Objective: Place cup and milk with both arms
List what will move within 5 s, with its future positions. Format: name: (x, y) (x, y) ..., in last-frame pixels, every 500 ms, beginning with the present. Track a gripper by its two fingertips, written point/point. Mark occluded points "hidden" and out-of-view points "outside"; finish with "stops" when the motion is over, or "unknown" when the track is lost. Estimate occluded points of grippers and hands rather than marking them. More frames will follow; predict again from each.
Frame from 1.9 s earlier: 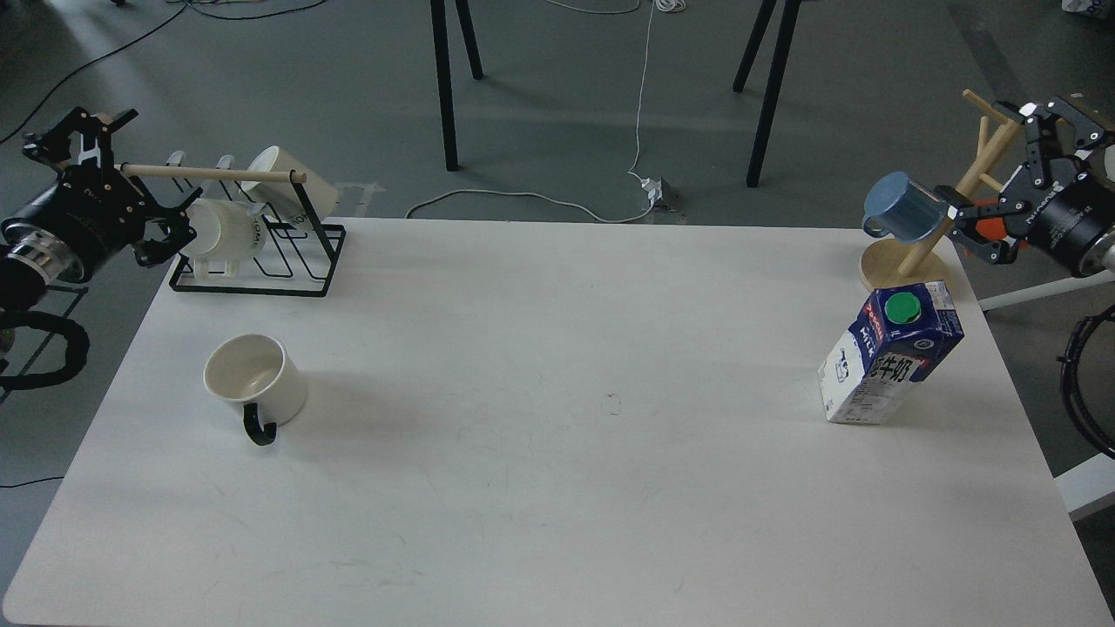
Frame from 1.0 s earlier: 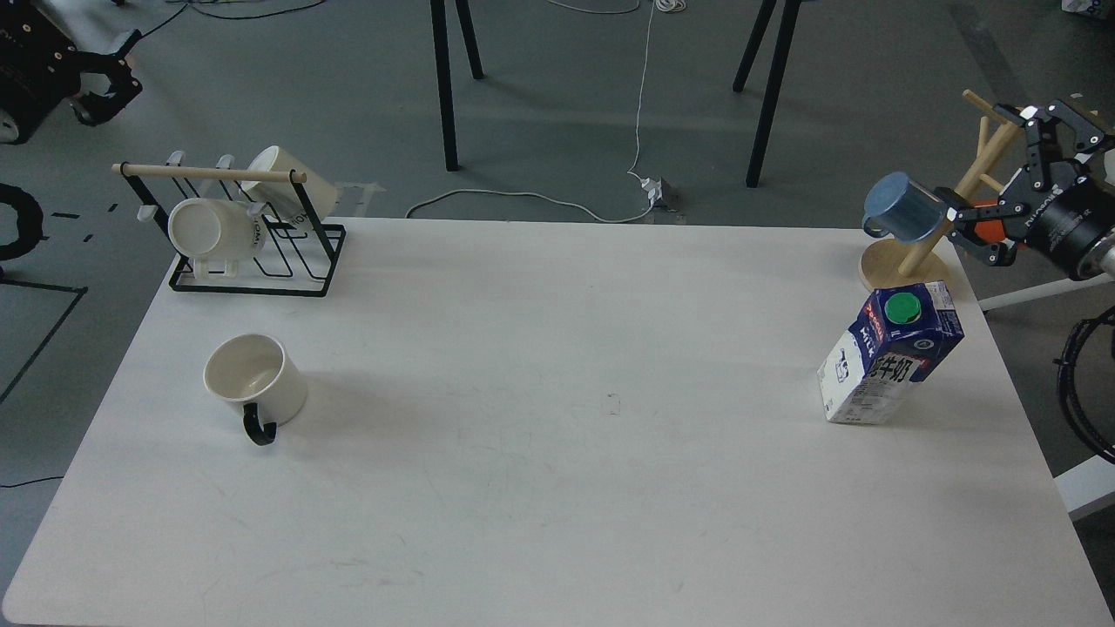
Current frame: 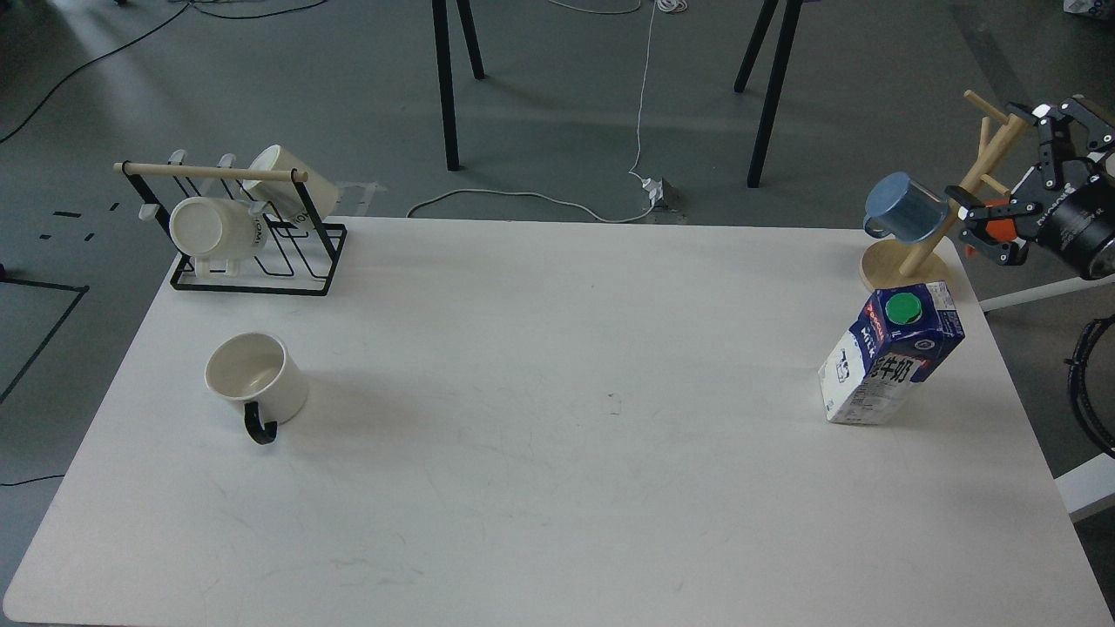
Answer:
white mug with black handle: (256, 385) (256, 385) (256, 385) (256, 385) (256, 385) (256, 385) (256, 385) (256, 385) (256, 385) (256, 385) (282, 384)
robot's left gripper: outside outside outside/(137, 55) (268, 36)/(236, 78) (280, 239)/(223, 220) (223, 287)/(161, 263) (199, 292)/(133, 275) (239, 339)/(178, 321) (235, 361)/(173, 347) (257, 377)/(203, 369) (225, 381)/(225, 381)
robot's right gripper: (1000, 119)/(943, 194) (1001, 120)/(944, 195) (994, 124)/(939, 199) (992, 132)/(938, 206) (991, 153)/(938, 225) (990, 154)/(937, 226) (989, 156)/(937, 228) (992, 155)/(939, 227) (993, 157)/(941, 229) (997, 166)/(945, 237) (997, 166)/(945, 237)

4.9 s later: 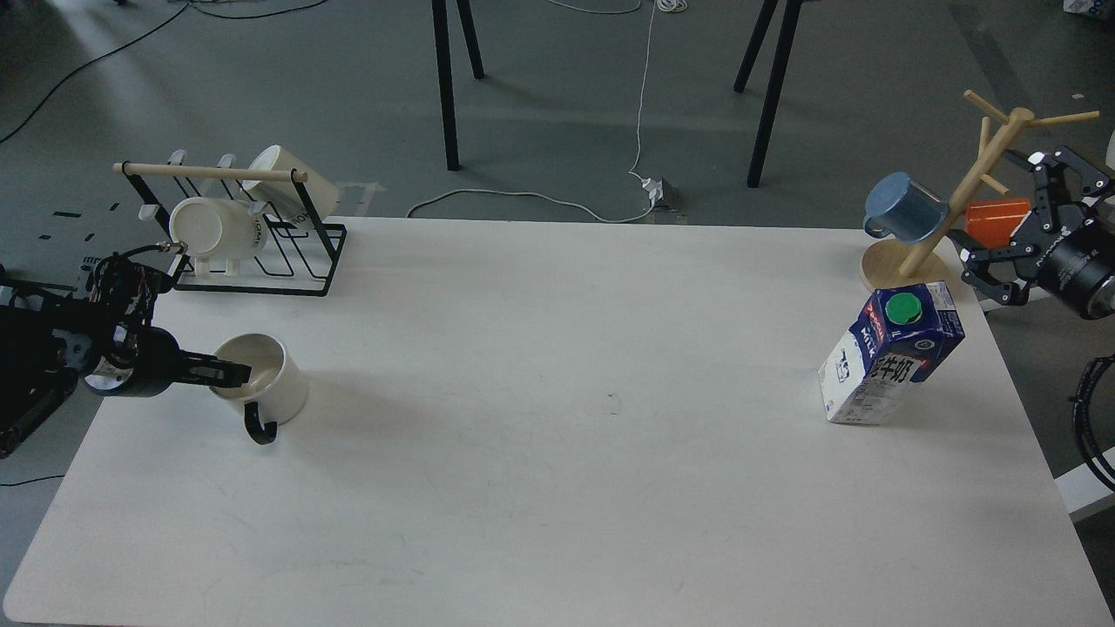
white mug with black handle: (256, 385) (397, 380) (541, 382) (586, 428) (594, 441) stops
robot's left gripper: (225, 381)/(225, 381) (289, 335)/(289, 335) (514, 345)/(514, 345) (582, 402)/(575, 394) (581, 418)/(553, 388) (480, 213)/(455, 251) (256, 131)/(282, 197) (245, 180)/(273, 243) (249, 208)/(275, 270) (248, 227)/(273, 287) (256, 237)/(280, 297)
robot's right gripper: (997, 166)/(945, 237) (1005, 165)/(952, 236) (1087, 137)/(1017, 207) (1084, 130)/(1012, 199) (1077, 139)/(1007, 207) outside/(1061, 178) outside/(1073, 186) outside/(1035, 439) (975, 452)/(900, 457) (925, 398)/(852, 406) (928, 382)/(855, 390)

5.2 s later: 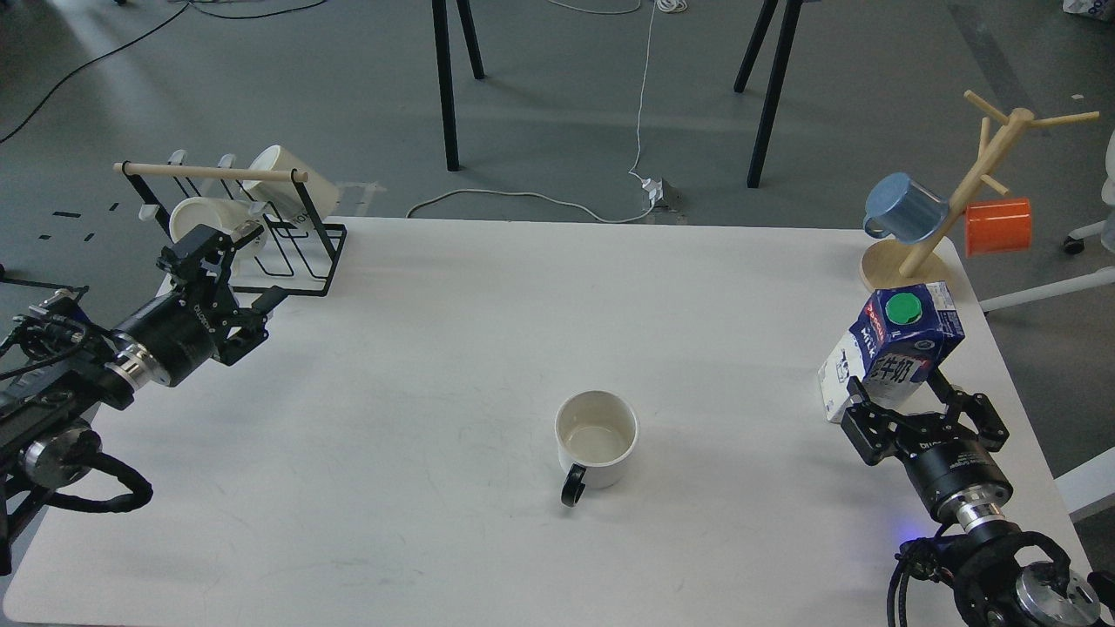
blue and white milk carton: (889, 354) (889, 354) (880, 352) (873, 349) (820, 342) (727, 376) (713, 393) (712, 399) stops
robot's left gripper: (256, 245)/(280, 305) (261, 268)/(284, 327) (266, 281)/(288, 339) (263, 285)/(284, 343) (260, 289)/(281, 347) stops
robot's right gripper: (919, 379)/(847, 385) (906, 377)/(836, 378) (886, 375)/(833, 373) (878, 370)/(837, 369) (823, 359)/(782, 365) (725, 397)/(684, 409) (721, 413)/(678, 427) (734, 416)/(669, 438) (726, 427)/(659, 451) (751, 438)/(682, 460) (909, 466)/(831, 495)

